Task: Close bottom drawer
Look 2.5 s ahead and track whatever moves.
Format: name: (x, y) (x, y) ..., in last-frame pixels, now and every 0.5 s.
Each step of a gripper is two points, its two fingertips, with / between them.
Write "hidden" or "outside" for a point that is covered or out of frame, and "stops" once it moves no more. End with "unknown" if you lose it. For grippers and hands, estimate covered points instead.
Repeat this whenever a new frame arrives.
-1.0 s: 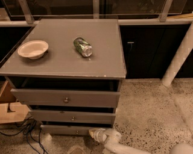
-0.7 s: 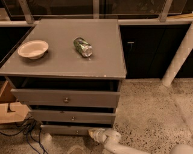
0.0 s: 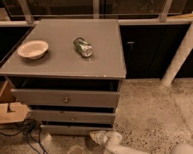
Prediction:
robot gripper: (90, 134)/(91, 132) (91, 136)/(92, 134) (88, 133)/(90, 131) (89, 132)/(90, 131) (91, 134)/(92, 132) (93, 140)/(94, 138)

